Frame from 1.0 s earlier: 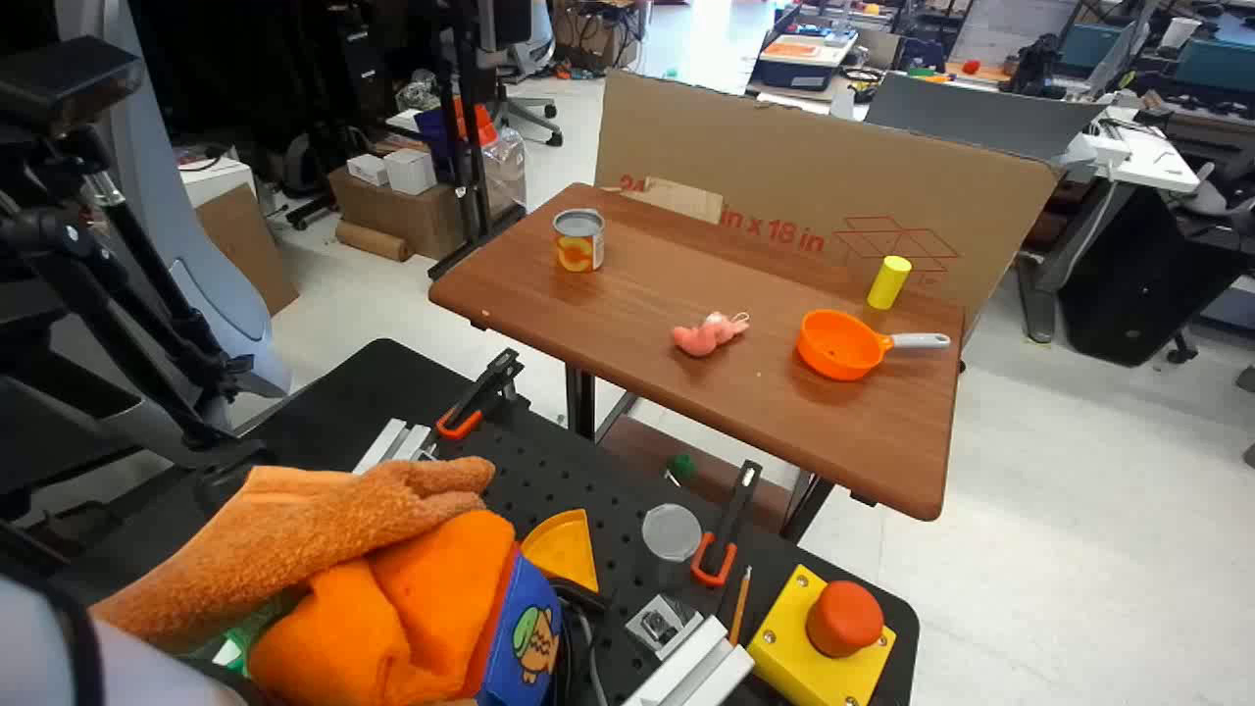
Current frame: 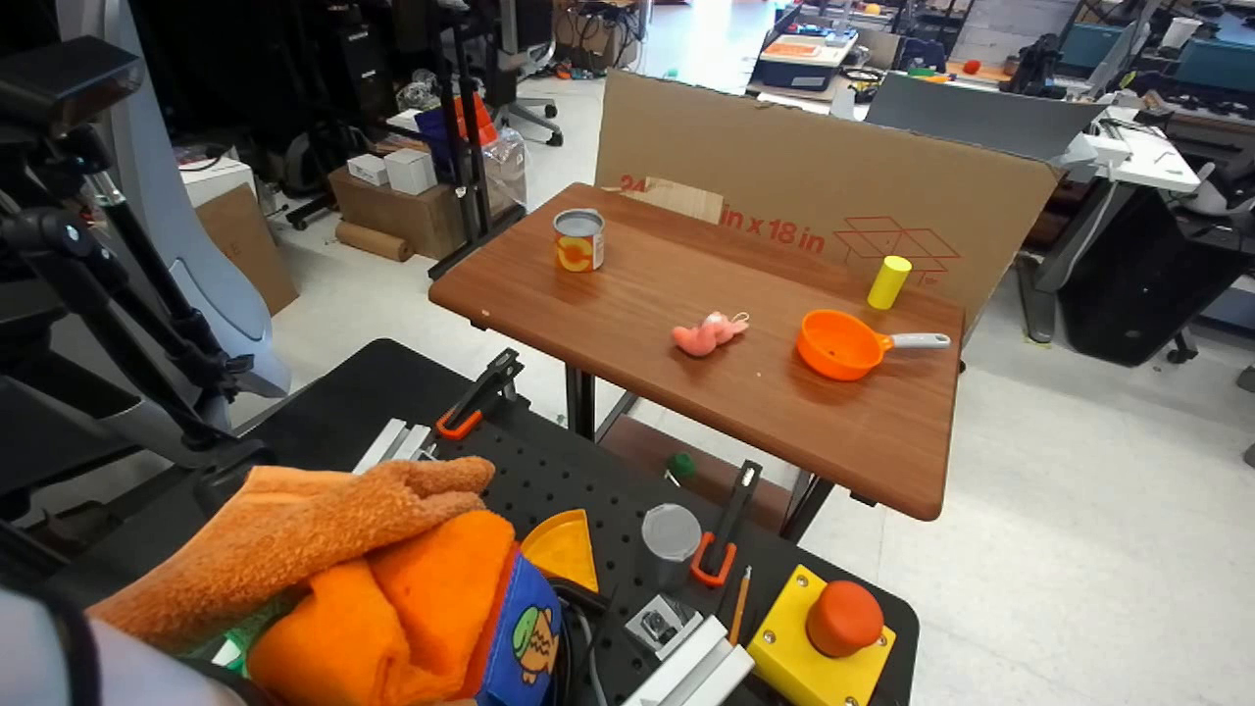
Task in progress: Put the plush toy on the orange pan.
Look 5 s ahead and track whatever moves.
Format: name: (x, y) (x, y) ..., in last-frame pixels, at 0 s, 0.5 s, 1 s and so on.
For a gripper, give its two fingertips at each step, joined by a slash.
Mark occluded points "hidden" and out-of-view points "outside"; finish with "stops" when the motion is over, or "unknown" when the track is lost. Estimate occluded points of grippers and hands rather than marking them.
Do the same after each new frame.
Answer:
pink plush toy: (708, 333) (708, 333) (708, 333) (708, 333) (708, 333) (708, 332) (710, 326) (711, 320) (747, 309) (813, 292) (879, 275)
gripper: (503, 100)/(421, 51) (646, 140)/(567, 98) (737, 210)/(666, 171) (788, 284)/(719, 249) (771, 308)/(710, 277) (740, 340)/(686, 314) (716, 347)/(679, 330) (710, 335)/(696, 328) (715, 306)/(705, 300) (782, 263)/(771, 255) (876, 281)/(865, 274)

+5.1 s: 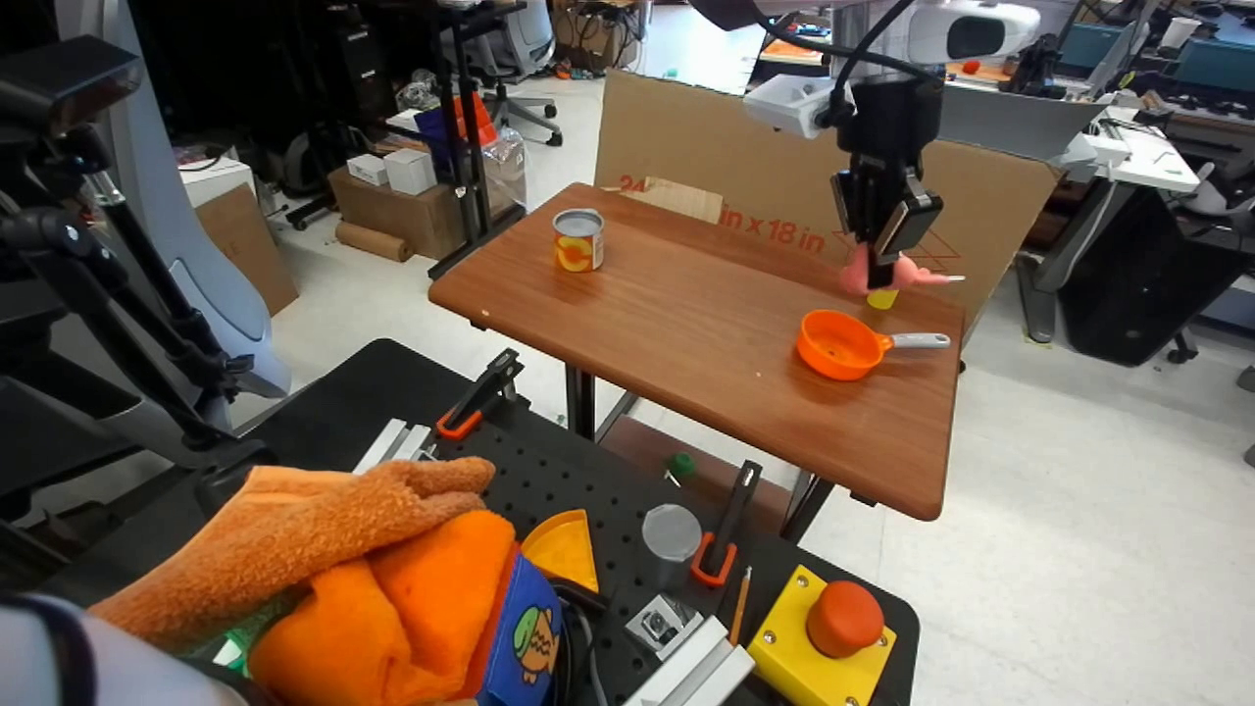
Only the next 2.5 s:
pink plush toy: (888, 273) (886, 286) (885, 300) (866, 323) (850, 341) (847, 341)
gripper: (882, 287)/(871, 279) (880, 332)/(869, 325) (876, 317)/(865, 309) (858, 334)/(846, 326) (855, 316)/(818, 295) (821, 282)/(764, 248)

